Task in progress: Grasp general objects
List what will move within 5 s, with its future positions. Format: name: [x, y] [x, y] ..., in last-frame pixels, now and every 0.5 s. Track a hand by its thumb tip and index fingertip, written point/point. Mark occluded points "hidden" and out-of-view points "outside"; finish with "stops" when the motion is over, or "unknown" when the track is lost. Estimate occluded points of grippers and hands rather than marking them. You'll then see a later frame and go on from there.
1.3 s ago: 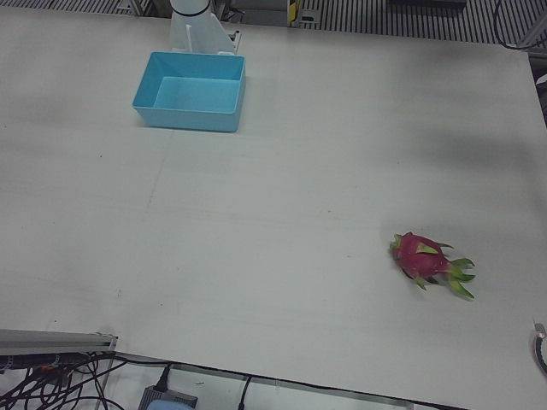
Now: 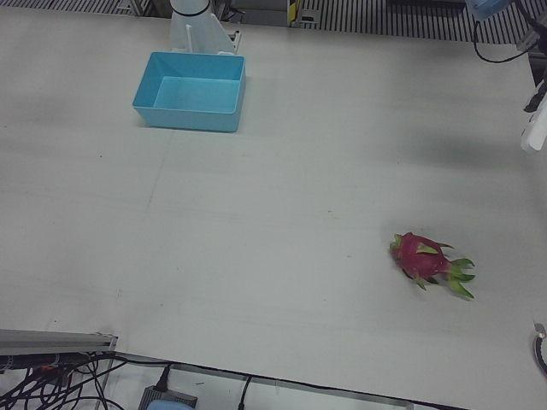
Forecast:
white robot hand: [545, 141]/[525, 143] [496, 166]/[470, 183] [446, 190]/[415, 222] [411, 213]/[378, 254] [410, 227]/[379, 267] [405, 233]/[376, 273] [402, 238]/[373, 278] [409, 240]/[380, 282] [415, 241]/[387, 286] [420, 242]/[391, 291] [421, 243]/[393, 297]

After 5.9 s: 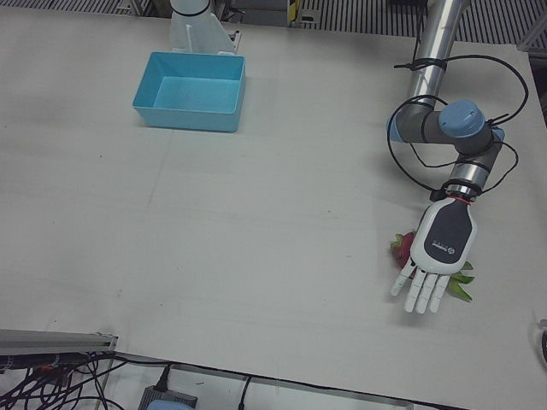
pink dragon fruit: [426, 261] [428, 262] [431, 262] [433, 259] [434, 246] [435, 224] [428, 189] [412, 152] [345, 125] [297, 101] [252, 78]
white robot hand: [422, 242]/[393, 295] [422, 240]/[398, 292] [421, 239]/[402, 289] [422, 238]/[404, 283] [421, 223]/[404, 270] [418, 197]/[403, 251] [416, 163]/[391, 204] [407, 130]/[370, 152] [348, 105]/[306, 106] [302, 85]/[264, 79] [259, 65]/[225, 53]

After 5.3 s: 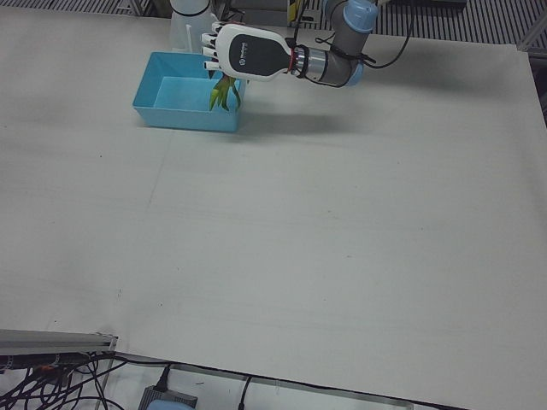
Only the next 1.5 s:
pink dragon fruit: [227, 66] [216, 54] [209, 55] [207, 66]
white robot hand: [235, 54]/[203, 39] [223, 43]/[192, 30] [214, 38]/[180, 22] [207, 36]/[168, 14]

